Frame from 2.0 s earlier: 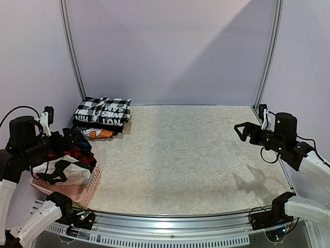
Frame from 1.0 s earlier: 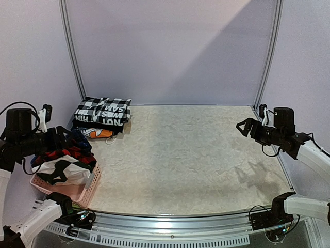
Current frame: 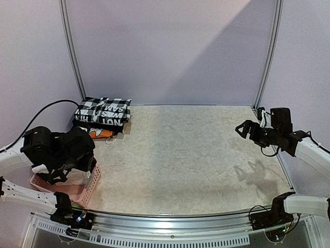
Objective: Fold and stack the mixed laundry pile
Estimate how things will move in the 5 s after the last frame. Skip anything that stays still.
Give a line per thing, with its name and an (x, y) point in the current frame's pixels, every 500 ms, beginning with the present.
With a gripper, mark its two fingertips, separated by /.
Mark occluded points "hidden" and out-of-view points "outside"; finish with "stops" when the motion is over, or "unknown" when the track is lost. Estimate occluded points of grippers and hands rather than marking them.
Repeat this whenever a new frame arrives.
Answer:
red and black plaid shirt: (67, 154) hidden hidden (67, 154) (66, 154) (66, 154) (72, 149) (74, 138) (72, 113) (147, 92) (138, 101)
navy blue garment: hidden (67, 146) (67, 146) (67, 146) (67, 146) (67, 146) (63, 150) stops
white and dark green shirt: (63, 171) (63, 171) (63, 171) (63, 171) (63, 171) (63, 171) (69, 178) (74, 182) stops
robot's left gripper: (82, 156)/(93, 159) (84, 157)/(94, 159) (85, 157)/(98, 156) (76, 155)/(88, 155) (82, 154)/(96, 158) (90, 156)/(95, 158) (84, 134)/(84, 134) (67, 92)/(67, 92) (82, 54)/(82, 54) (117, 8)/(117, 8) outside
robot's right gripper: (236, 129)/(250, 136) (235, 130)/(249, 138) (233, 132)/(247, 140) (231, 134)/(245, 142) (230, 135)/(244, 143) (230, 134)/(244, 142) (229, 137)/(243, 145) (228, 136)/(242, 144) (227, 137)/(240, 145) (227, 132)/(239, 140) (227, 132)/(239, 139)

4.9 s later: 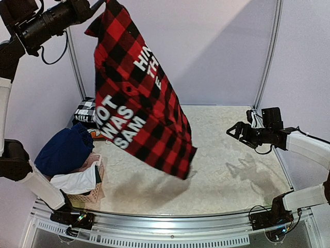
red and black plaid shirt: (139, 99) (127, 109) (183, 169) (183, 167) (183, 166) (183, 166) (182, 166) (176, 157) (176, 129) (187, 118) (205, 153)
robot's left gripper: outside (161, 17)/(161, 17) (226, 150)/(229, 152) (203, 133)/(220, 147) (130, 149)/(146, 155) (119, 153)/(135, 156) (116, 160)/(127, 161) (124, 149)/(124, 149) (120, 107)/(120, 107) (140, 94)/(140, 94) (213, 182)/(213, 182)
robot's right gripper: (227, 132)/(240, 139) (231, 129)/(245, 136) (259, 123)/(276, 135) (251, 122)/(266, 131) (198, 131)/(215, 132) (165, 154)/(182, 149) (172, 159)/(175, 158) (179, 145)/(181, 144) (193, 89)/(194, 89) (227, 78)/(228, 78) (260, 132)/(262, 133)

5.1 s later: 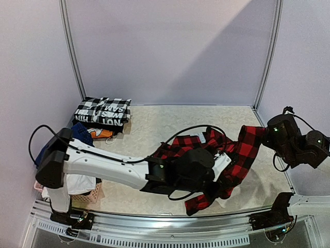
red and black plaid shirt: (210, 163) (222, 171) (222, 172) (222, 172) (222, 172) (220, 171) (216, 169) (210, 162) (207, 160) (205, 164) (205, 173)
robot's left gripper: (231, 184)/(231, 185) (208, 169)/(223, 184) (159, 135)/(174, 139) (167, 152)/(178, 155) (175, 156)/(176, 156) (174, 159)/(174, 159) (165, 157)/(166, 157) (153, 175)/(153, 175) (146, 179)/(146, 179) (140, 183)/(141, 183) (150, 183)/(150, 183)
robot's right gripper: (265, 130)/(276, 135) (267, 126)/(285, 134) (219, 139)/(238, 138) (209, 142)/(223, 141) (211, 141)/(227, 141) (212, 141)/(219, 141) (218, 127)/(218, 127) (237, 102)/(237, 102) (248, 99)/(249, 99) (248, 107)/(252, 108) (228, 114)/(244, 117)

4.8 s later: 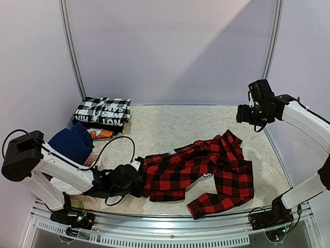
red and black plaid shirt: (205, 173) (206, 172) (207, 172) (207, 171) (204, 163) (204, 160) (204, 161) (204, 163) stops
robot's left gripper: (145, 184)/(146, 184) (152, 183)/(152, 183) (153, 183)/(153, 183) (153, 183)/(153, 183) (153, 183)/(153, 183) (143, 184)/(152, 189) (157, 170)/(168, 181) (174, 165)/(182, 173) (180, 167)/(187, 172) (178, 164)/(185, 169) (179, 164)/(181, 165)
robot's right gripper: (237, 117)/(252, 120) (198, 121)/(214, 121) (198, 143)/(208, 142) (200, 140)/(201, 140) (195, 100)/(196, 100) (211, 87)/(212, 87) (209, 96)/(210, 96) (212, 104)/(212, 104) stops

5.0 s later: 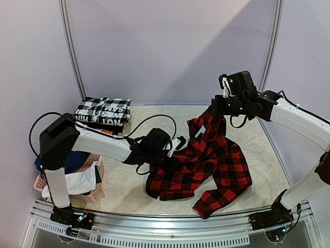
red and black plaid shirt: (204, 165) (204, 163) (204, 149) (210, 148) (214, 156) (217, 164) (218, 169) (219, 170) (219, 170) (219, 170) (213, 158)
robot's left gripper: (179, 164)/(181, 165) (170, 157)/(170, 157) (146, 131)/(146, 131) (130, 145)/(131, 145) (146, 200)/(150, 208) (163, 165)/(175, 178) (185, 151)/(192, 158) (187, 160)/(194, 165) (188, 160)/(195, 164) (192, 160)/(192, 160) (183, 130)/(183, 130)
robot's right gripper: (213, 105)/(214, 105) (216, 105)/(217, 105) (237, 77)/(238, 78) (254, 68)/(254, 68) (258, 71)/(259, 71) (253, 98)/(254, 98) (252, 105)/(253, 106) (254, 108)/(254, 108) (252, 109)/(253, 109) (251, 110)/(252, 110) (259, 95)/(260, 95)

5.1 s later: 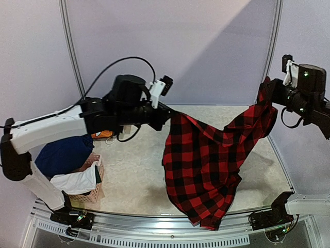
red and black plaid shirt: (211, 154) (209, 145) (206, 136) (197, 142) (195, 152) (195, 152) (195, 152) (195, 152) (196, 153) (198, 155) (199, 157)
robot's left gripper: (174, 113)/(174, 113) (136, 69)/(136, 69) (127, 53)/(127, 53) (132, 85)/(144, 87) (134, 114)/(149, 118) (145, 153)/(159, 161) (149, 172)/(161, 181) (149, 178)/(161, 188) (154, 188)/(165, 199) (153, 193)/(157, 198) (136, 185)/(138, 187)
robot's right gripper: (265, 84)/(266, 84) (289, 43)/(289, 44) (272, 18)/(272, 19) (226, 61)/(245, 65) (227, 81)/(246, 85) (236, 126)/(252, 129) (237, 129)/(248, 132) (234, 134)/(241, 136) (238, 139)/(239, 139) (253, 155)/(254, 155) (253, 156)/(263, 161)

